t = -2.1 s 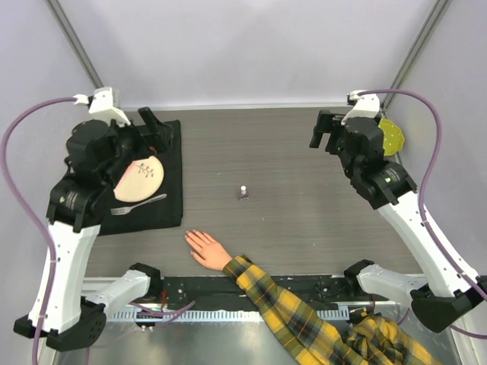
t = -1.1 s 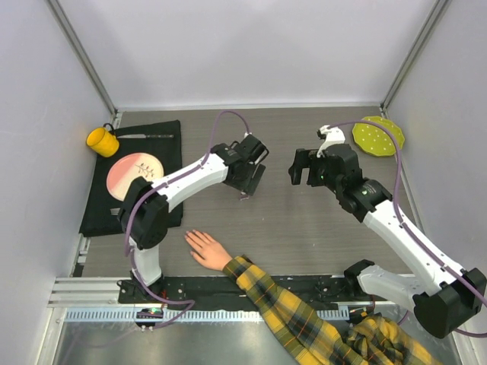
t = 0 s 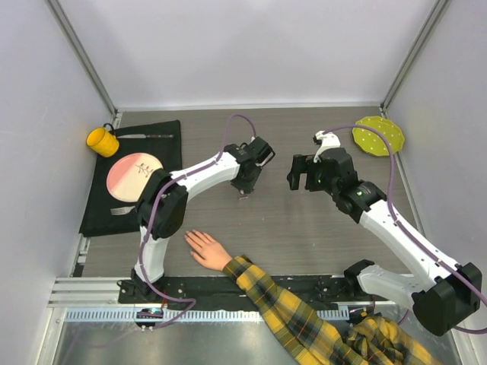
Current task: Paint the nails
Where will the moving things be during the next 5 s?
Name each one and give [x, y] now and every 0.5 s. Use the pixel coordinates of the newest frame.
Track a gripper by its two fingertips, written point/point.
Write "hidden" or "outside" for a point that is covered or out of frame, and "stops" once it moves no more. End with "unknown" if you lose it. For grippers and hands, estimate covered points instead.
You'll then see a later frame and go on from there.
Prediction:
purple nail polish bottle: [243, 195] [239, 188] [236, 190] [237, 199] [238, 200] [240, 199] [242, 198] [247, 207] [249, 206] [245, 199] [245, 184]
robot's left gripper: [240, 189]/[245, 191] [237, 183]/[240, 184] [232, 188]/[235, 188] [234, 194]/[236, 195] [236, 196]/[239, 196] [234, 194]/[242, 196] [224, 175]/[241, 181] [241, 180]/[247, 191] [252, 186]/[255, 196] [252, 191]/[253, 193] [242, 166]/[244, 167]
robot's right gripper: [289, 178]/[316, 175] [268, 198]/[288, 189] [248, 209]/[256, 194] [236, 207]/[238, 198] [233, 208]/[235, 196] [234, 206]/[235, 200] [236, 199]/[238, 194] [242, 212]/[241, 205] [242, 212]/[240, 205] [240, 208]/[239, 201] [236, 179]/[242, 174]

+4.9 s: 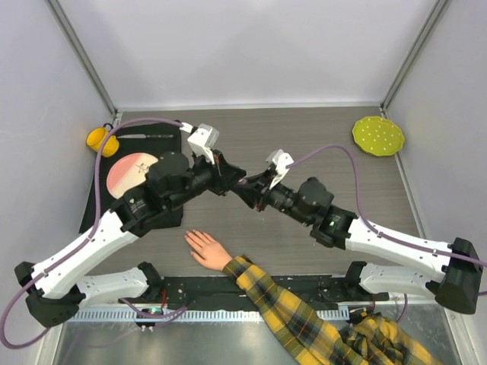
purple nail polish bottle: [242, 185] [253, 183] [239, 173] [237, 175] [237, 171] [236, 167] [238, 163] [241, 162] [242, 159] [238, 163] [235, 161]
white nail polish brush cap: hidden hidden [236, 164] [235, 166] [237, 163] [236, 157] hidden hidden [241, 149] [238, 152] [235, 151]
robot's left gripper: [243, 170]/[244, 171] [236, 164]/[253, 166] [206, 140]/[225, 144] [222, 142]/[232, 152] [233, 150]/[238, 156] [240, 155]/[242, 158] [235, 143]/[237, 144] [224, 145]/[243, 151] [209, 140]/[227, 148] [229, 142]/[236, 148] [239, 149]/[241, 151]
robot's right gripper: [233, 184]/[238, 179] [243, 173]/[249, 168] [232, 176]/[235, 171] [230, 180]/[231, 175] [231, 177]/[230, 172] [230, 176]/[229, 171] [223, 157]/[228, 153] [233, 161]/[239, 157] [234, 164]/[236, 159] [230, 169]/[230, 164] [229, 169]/[229, 165]

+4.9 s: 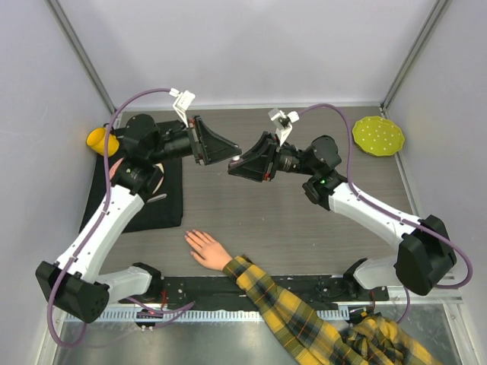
purple nail polish bottle: [236, 163] [230, 154] [241, 156] [236, 165] [234, 165] [234, 162] [235, 162] [240, 159] [236, 165] [233, 171] [237, 173]
white nail polish brush cap: [236, 153] [231, 145] [241, 146] [236, 155] [234, 155] [233, 152] [234, 151] [239, 149] [235, 155] [232, 162] [234, 163]
robot's left gripper: [239, 147]/[241, 149] [233, 139]/[234, 140] [221, 141]/[247, 149] [215, 142]/[228, 147] [230, 147]/[234, 151] [237, 153]/[237, 154] [229, 148]/[235, 149] [206, 140]/[229, 147] [228, 147]/[238, 153] [233, 150]/[239, 154] [220, 146]/[232, 153]
robot's right gripper: [229, 169]/[229, 165] [221, 155]/[226, 152] [236, 161]/[241, 157] [229, 171]/[231, 166] [227, 172]/[227, 167] [227, 170]/[227, 166] [227, 162]/[233, 158] [232, 165]/[235, 160] [228, 173]/[228, 168] [227, 175]/[227, 171] [231, 176]/[233, 169]

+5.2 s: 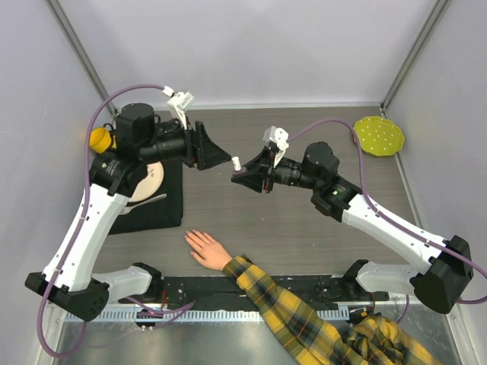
purple nail polish bottle: [240, 173] [240, 173] [240, 174] [240, 174] [239, 173] [240, 172] [240, 172] [245, 172] [259, 165] [254, 166] [249, 166]
white nail polish brush cap: [237, 163] [237, 165] [237, 165] hidden hidden [230, 160] [229, 159] [221, 156] hidden hidden [185, 220]
robot's left gripper: [220, 150]/[231, 156] [229, 162]/[241, 168] [234, 165]/[243, 169] [238, 164]/[241, 166] [232, 158]/[236, 160] [230, 155]/[234, 157] [229, 154]/[233, 156] [215, 150]/[220, 152] [175, 199]/[180, 198] [174, 218]/[179, 216] [178, 214]/[182, 212]
robot's right gripper: [233, 177]/[235, 170] [234, 180]/[236, 173] [234, 180]/[236, 173] [234, 180]/[236, 173] [233, 178]/[236, 171] [234, 176]/[237, 170] [234, 176]/[237, 170] [238, 178]/[241, 172] [251, 168]/[256, 163] [247, 171]/[251, 166] [243, 171]/[247, 166]

